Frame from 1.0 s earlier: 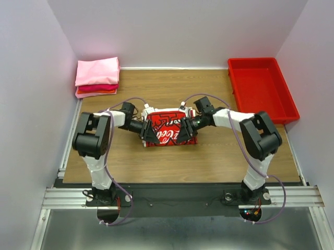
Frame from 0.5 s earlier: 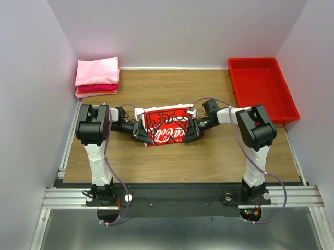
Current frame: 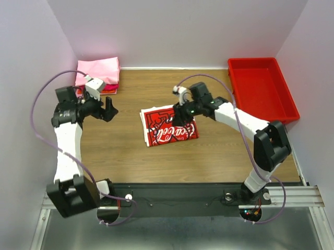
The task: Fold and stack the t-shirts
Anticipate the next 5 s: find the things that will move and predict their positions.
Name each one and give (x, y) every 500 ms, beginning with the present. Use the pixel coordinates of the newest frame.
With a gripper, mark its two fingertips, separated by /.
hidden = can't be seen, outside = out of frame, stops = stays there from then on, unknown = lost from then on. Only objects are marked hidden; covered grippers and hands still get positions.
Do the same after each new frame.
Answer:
red and white Coca-Cola t-shirt: (169, 124) (169, 124) (169, 124) (169, 124) (172, 119) (173, 118) (171, 118) (169, 118) (168, 117) (155, 101) (143, 87)
robot's left gripper: (105, 104)/(118, 111) (102, 106)/(117, 105) (105, 110)/(118, 108) (109, 117)/(121, 114) (122, 124)/(130, 118) (135, 119)/(143, 111) (148, 122)/(156, 113) (151, 114)/(157, 108) (153, 109)/(154, 108) (146, 86)/(146, 86) (131, 73)/(131, 73)
robot's right gripper: (172, 125)/(176, 121) (152, 148)/(154, 141) (149, 147)/(152, 140) (151, 141)/(151, 141) (153, 123)/(153, 123) (154, 122)/(154, 122) (153, 122)/(153, 122) (149, 119)/(149, 119) (149, 119)/(149, 119) (152, 118)/(160, 111) (164, 114)/(177, 104)

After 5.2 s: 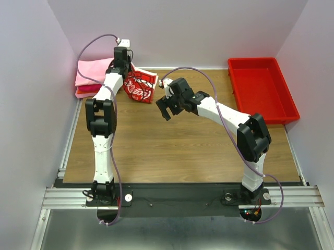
red and white Coca-Cola t-shirt: (139, 83) (128, 77) (124, 71) (123, 69) (119, 63) (114, 62) (108, 64) (104, 67) (99, 69) (97, 70) (97, 70)
robot's left gripper: (125, 66)/(125, 66) (119, 55)/(120, 55) (117, 46)/(118, 46) (117, 45)/(118, 45) (113, 36)/(114, 36) (103, 35)/(104, 36) (94, 39)/(94, 39) (89, 49)/(90, 50) (72, 54)/(80, 56) (56, 37)/(67, 40) (58, 45)/(76, 49)

